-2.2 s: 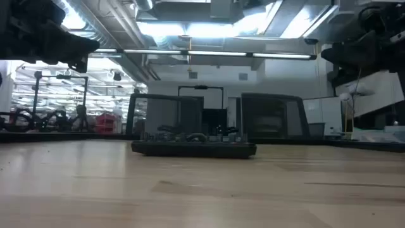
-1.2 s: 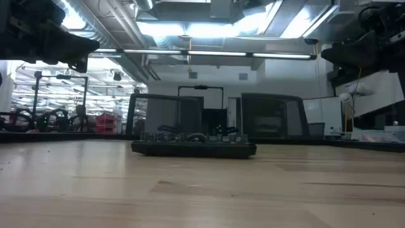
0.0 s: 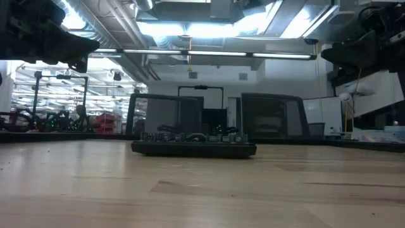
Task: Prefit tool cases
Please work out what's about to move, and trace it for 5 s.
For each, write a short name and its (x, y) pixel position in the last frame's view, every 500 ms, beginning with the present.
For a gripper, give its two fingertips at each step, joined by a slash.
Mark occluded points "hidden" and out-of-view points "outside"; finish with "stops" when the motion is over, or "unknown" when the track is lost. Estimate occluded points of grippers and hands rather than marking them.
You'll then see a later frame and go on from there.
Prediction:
robot's left gripper: (97, 46)/(97, 46) (97, 45)/(97, 45) (97, 44)/(97, 44) (97, 46)/(97, 46) (97, 47)/(97, 47) (97, 47)/(97, 47) (98, 43)/(98, 43) outside (129, 11)/(129, 11) (143, 24)/(143, 24) (127, 69)/(125, 67)
robot's right gripper: (321, 56)/(320, 57) (321, 56)/(320, 56) (321, 56)/(320, 57) (321, 56)/(320, 57) (321, 56)/(320, 57) (321, 56)/(320, 57) (321, 56)/(320, 57) (321, 56)/(320, 57) (321, 56)/(320, 56) outside (283, 29)/(283, 31)

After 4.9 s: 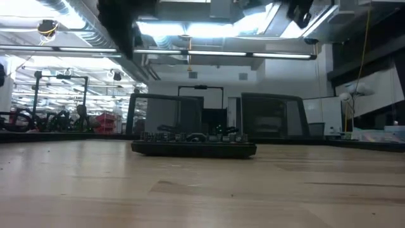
black tool case: (194, 146) (194, 146) (194, 146) (194, 146) (196, 146) (196, 146) (196, 146) (197, 146) (202, 146) stops
robot's left gripper: (131, 59)/(130, 58) (152, 79)/(144, 70) (162, 117)/(156, 117) (153, 116)/(153, 116) (147, 129)/(147, 129) (152, 128)/(148, 127) (151, 127)/(147, 126) (154, 130)/(150, 129) (155, 140)/(152, 140) (153, 140)/(153, 140) (156, 139)/(156, 139)
robot's right gripper: (274, 0)/(274, 2) (318, 77)/(317, 78) (319, 75)/(319, 75) (314, 66)/(314, 66) (294, 56)/(294, 56) (292, 55)/(292, 55) (290, 54)/(290, 54) (287, 53)/(287, 53) (287, 53)/(287, 53) (261, 84)/(261, 84) (226, 116)/(226, 116)

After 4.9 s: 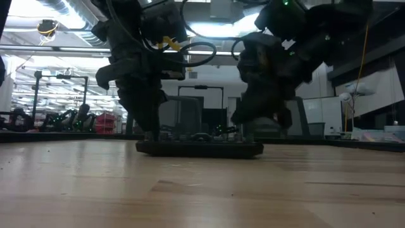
robot's left gripper: (156, 140)/(156, 140) (161, 138)/(161, 138) (174, 117)/(174, 117) (158, 119)/(157, 119) (161, 130)/(155, 128) (165, 136)/(160, 135) (155, 130)/(148, 129) (161, 134)/(157, 134) (170, 122)/(168, 121) (161, 132)/(158, 131) (159, 141)/(157, 141)
robot's right gripper: (231, 116)/(231, 116) (225, 128)/(225, 128) (225, 139)/(225, 139) (225, 139)/(225, 139) (225, 139)/(225, 139) stops

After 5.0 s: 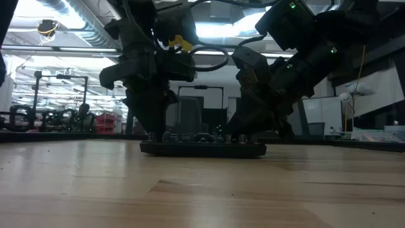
small metal bit socket: (159, 137) (159, 134) (157, 115) (112, 140) (116, 146) stops
small metal bit socket: hidden hidden (160, 136) (159, 136) (159, 136) (159, 136) (159, 136) (159, 136) (165, 131) (147, 136) (124, 143)
robot's left gripper: (159, 141)/(157, 141) (159, 132)/(159, 132) (159, 110)/(159, 110) (111, 136)/(109, 136) (145, 120)/(136, 116) (159, 131)/(153, 130) (164, 127)/(161, 127) (159, 140)/(155, 139) (160, 135)/(160, 135) (140, 112)/(140, 112) (109, 133)/(107, 133)
robot's right gripper: (223, 137)/(223, 137) (230, 144)/(230, 144) (233, 148)/(233, 148) (228, 143)/(228, 143) (228, 142)/(228, 142) (227, 141)/(227, 141) (227, 141)/(227, 141) (227, 141)/(227, 141) (227, 141)/(227, 141) (228, 142)/(228, 142) (225, 139)/(225, 139)

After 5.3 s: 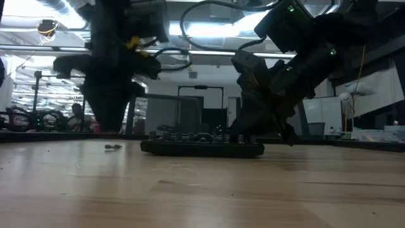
black tool case: (202, 146) (202, 146) (201, 146) (201, 146) (201, 146) (201, 146) (201, 146) (199, 146) (196, 147) stops
small metal bit socket: (154, 136) (153, 136) (153, 136) (153, 136) (153, 134) (158, 123) (117, 131) (105, 137) (104, 141) (103, 145) (103, 146)
small metal bit socket: (151, 136) (150, 136) (149, 136) (149, 136) (149, 135) (149, 136) (149, 136) (145, 136) (140, 136) (135, 136) (136, 135)
robot's left gripper: (116, 130)/(108, 129) (156, 120)/(148, 119) (157, 124)/(151, 123) (158, 130)/(153, 130) (151, 137)/(151, 137) (162, 110)/(162, 110) (114, 123)/(114, 123) (122, 125)/(115, 124) (138, 112)/(129, 108) (114, 117)/(104, 114) (113, 117)/(102, 114)
robot's right gripper: (225, 139)/(225, 139) (225, 139)/(225, 139) (224, 138)/(224, 138) (224, 138)/(224, 138) (224, 138)/(224, 138) (224, 138)/(224, 138) (224, 137)/(224, 137) (224, 137)/(224, 137) (202, 100)/(202, 100) (191, 89)/(191, 89) (233, 139)/(233, 139)

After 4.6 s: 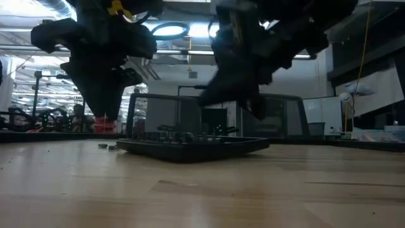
black tool case: (192, 147) (195, 148) (198, 148) (207, 148) stops
small metal bit socket: (134, 136) (137, 135) (140, 135) (148, 136) (149, 136) (151, 136) (152, 136) (152, 136) (152, 137) (150, 133) (128, 129)
robot's left gripper: (113, 118)/(102, 114) (114, 117)/(103, 114) (129, 112)/(121, 108) (132, 111)/(123, 107) (133, 111)/(124, 106) (146, 105)/(137, 100) (161, 99)/(151, 94) (156, 111)/(145, 105) (154, 140)/(145, 136) (153, 135)/(153, 135) (128, 117)/(128, 117)
robot's right gripper: (197, 98)/(197, 98) (240, 144)/(240, 144) (241, 144)/(241, 144) (236, 130)/(236, 130) (211, 96)/(211, 96) (214, 127)/(214, 127) (215, 135)/(215, 135) (214, 135)/(214, 135) stops

